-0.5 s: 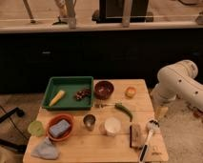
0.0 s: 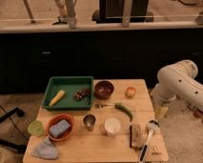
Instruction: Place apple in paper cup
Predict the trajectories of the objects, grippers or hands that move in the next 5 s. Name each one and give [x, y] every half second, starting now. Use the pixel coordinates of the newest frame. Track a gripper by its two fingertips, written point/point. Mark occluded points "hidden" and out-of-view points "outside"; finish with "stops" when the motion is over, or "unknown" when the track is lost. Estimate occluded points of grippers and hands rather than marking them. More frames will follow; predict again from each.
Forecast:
robot's right gripper: [156, 119]/[150, 96] [156, 119]/[150, 96] [156, 119]/[150, 96] [157, 118]/[146, 96] [155, 117]/[144, 96] [154, 115]/[141, 95] [153, 114]/[139, 95] [151, 112]/[137, 94] [151, 111]/[136, 94] [149, 109]/[134, 93] [148, 108]/[132, 93]

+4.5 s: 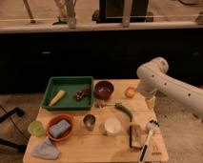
robot's right gripper: [149, 109]/[134, 93] [148, 108]/[132, 93] [147, 107]/[132, 92] [147, 106]/[131, 92] [146, 106]/[130, 92] [144, 105]/[128, 92] [143, 104]/[127, 92] [141, 104]/[125, 92] [141, 102]/[125, 90] [140, 99]/[124, 88] [138, 98]/[123, 87]

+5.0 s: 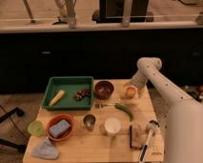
red-yellow apple: [131, 92] [131, 93] [131, 93] [131, 94] [131, 95] [131, 96] [131, 96] [131, 97] [131, 98] stops
robot's right gripper: [138, 98]/[123, 87] [139, 98]/[124, 87] [138, 98]/[124, 86] [136, 98]/[122, 87] [136, 99]/[122, 88] [132, 98]/[124, 91] [131, 96]/[126, 93] [129, 95]/[128, 95] [130, 97]/[128, 96] [130, 99]/[128, 98] [129, 102]/[128, 101]

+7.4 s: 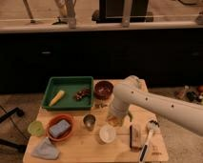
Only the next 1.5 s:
red-yellow apple: [114, 121] [118, 115] [119, 113] [118, 113]
white paper cup: [108, 134] [112, 128] stops
robot's right gripper: [112, 123]/[110, 123] [116, 118]/[114, 117] [117, 115]/[115, 114] [116, 115]/[114, 115]

